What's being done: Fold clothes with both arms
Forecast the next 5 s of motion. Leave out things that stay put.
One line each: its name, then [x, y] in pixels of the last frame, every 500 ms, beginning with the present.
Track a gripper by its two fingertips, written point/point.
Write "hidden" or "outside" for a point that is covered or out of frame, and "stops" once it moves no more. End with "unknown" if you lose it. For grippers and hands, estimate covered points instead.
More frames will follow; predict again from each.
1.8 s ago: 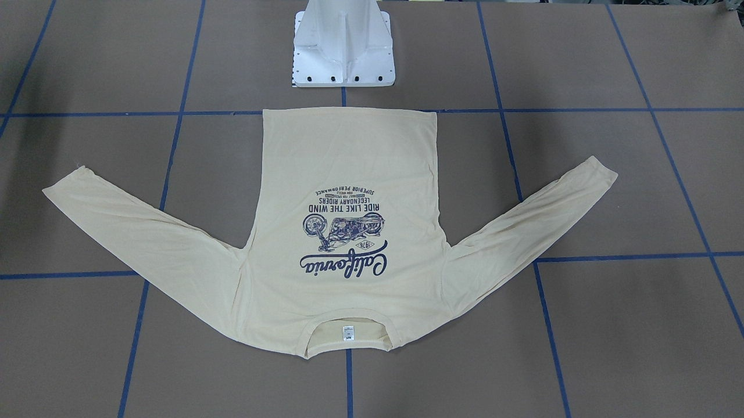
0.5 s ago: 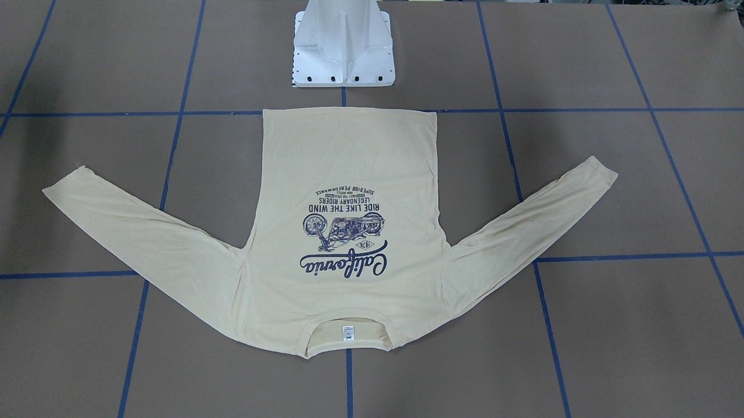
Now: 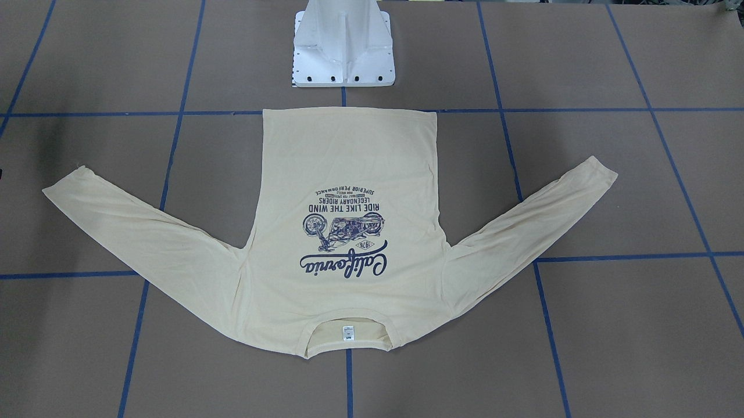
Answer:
robot's right gripper: outside [45, 174]/outside [68, 182]/[24, 195] [70, 195]/[26, 208] [73, 191]/[31, 204] [76, 188]/[37, 200] [74, 190]/[41, 200] [73, 190]/[45, 198] [73, 189]/[47, 197] [71, 191]/[57, 195] [69, 192]/[63, 194]

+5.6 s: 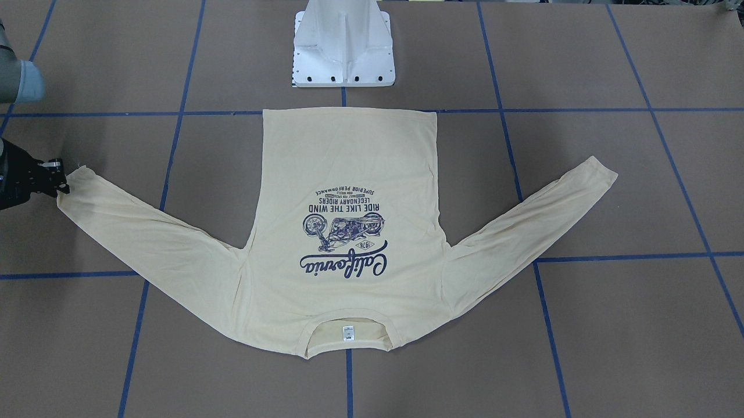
cream long-sleeved printed shirt: [342, 235] [342, 235] [342, 235] [342, 235] [342, 235] [345, 235] [349, 236] [359, 236] [366, 237] stops
robot's right gripper: [68, 191]/[58, 194] [70, 190]/[52, 196] [67, 190]/[52, 195] [61, 190]/[51, 193] [52, 193]/[52, 193] [62, 189]/[62, 189] [136, 192]/[136, 192] [234, 203]/[233, 203] [342, 229]/[342, 229] [380, 245]/[379, 245] [407, 259]/[406, 259]

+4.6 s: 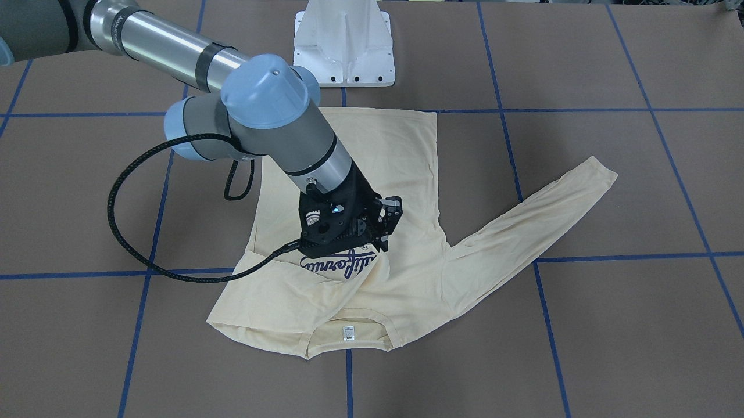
robot's left gripper: outside outside outside outside outside [717, 181]/[681, 181] [652, 177]/[621, 181] [629, 178]/[598, 183] [622, 178]/[594, 183] [618, 173]/[591, 177] [616, 170]/[594, 173]
robot's right gripper: [386, 248]/[385, 248] [413, 263]/[412, 264] [453, 271]/[433, 276] [470, 267]/[421, 277] [448, 254]/[397, 259] [364, 233]/[315, 232] [290, 218]/[242, 217] [265, 214]/[216, 214] stops

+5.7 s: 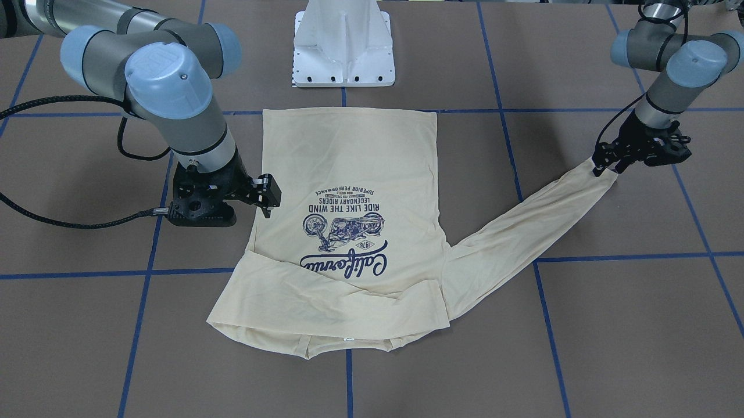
cream long-sleeved printed shirt: [367, 238] [368, 238] [369, 238] [370, 238] [370, 238] [367, 238] [364, 238] [361, 238] [356, 238] [351, 239] [346, 239]
robot's left gripper: [615, 171]/[595, 174] [616, 171]/[595, 174] [612, 173]/[598, 175] [605, 173]/[601, 174] [600, 169]/[599, 169] [585, 156]/[585, 156] [566, 163]/[565, 163] [513, 145]/[512, 145] [454, 130]/[453, 129] [396, 141]/[395, 141] [372, 189]/[370, 189]
robot's right gripper: [267, 214]/[218, 214] [268, 214]/[220, 213] [268, 213]/[220, 212] [267, 212]/[219, 212] [265, 213]/[218, 212] [242, 210]/[193, 209] [198, 195]/[149, 196] [168, 186]/[119, 188] [159, 184]/[110, 185] stops

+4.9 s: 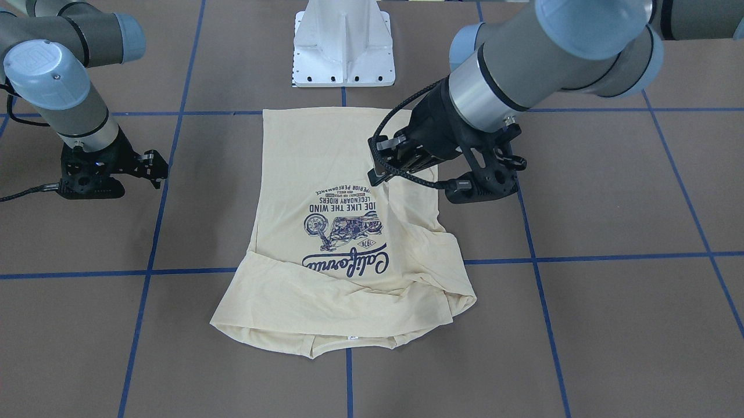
robot's left gripper: [376, 179]/[374, 179] [349, 218]/[347, 218] [315, 237]/[314, 237] [291, 245]/[290, 245] [283, 242]/[264, 241] [297, 237]/[255, 233] [356, 209]/[318, 207] [401, 165]/[364, 163] [417, 137]/[381, 133] [415, 129]/[377, 124] [414, 129]/[376, 123]
robot's right gripper: [157, 186]/[109, 187] [158, 187]/[110, 188] [159, 189]/[111, 189] [160, 189]/[112, 190] [160, 189]/[112, 190] [166, 190]/[118, 192] [206, 184]/[163, 187] [262, 151]/[225, 153] [287, 125]/[252, 128] [286, 121]/[252, 123] [281, 121]/[250, 123]

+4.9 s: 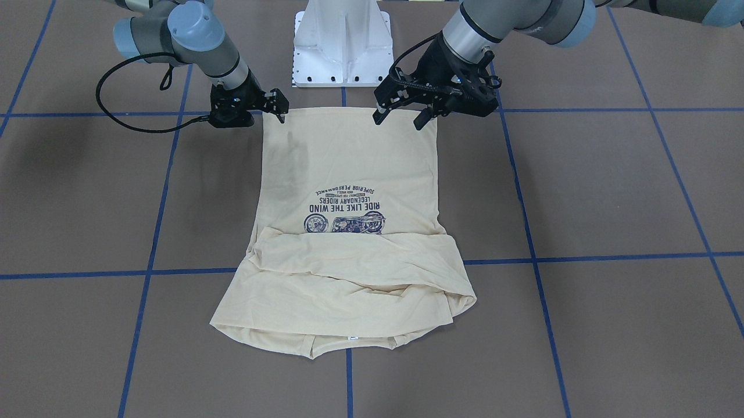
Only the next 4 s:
robot's left gripper: [414, 129]/[376, 123] [414, 129]/[376, 123] [415, 128]/[377, 122] [416, 128]/[378, 122] [416, 128]/[379, 122] [417, 128]/[379, 123] [424, 125]/[388, 120] [431, 105]/[398, 104] [438, 102]/[409, 103]
robot's right gripper: [281, 121]/[249, 123] [280, 120]/[252, 121] [281, 116]/[258, 117] [280, 114]/[260, 115] [274, 115]/[266, 115] [270, 114]/[268, 114] stops

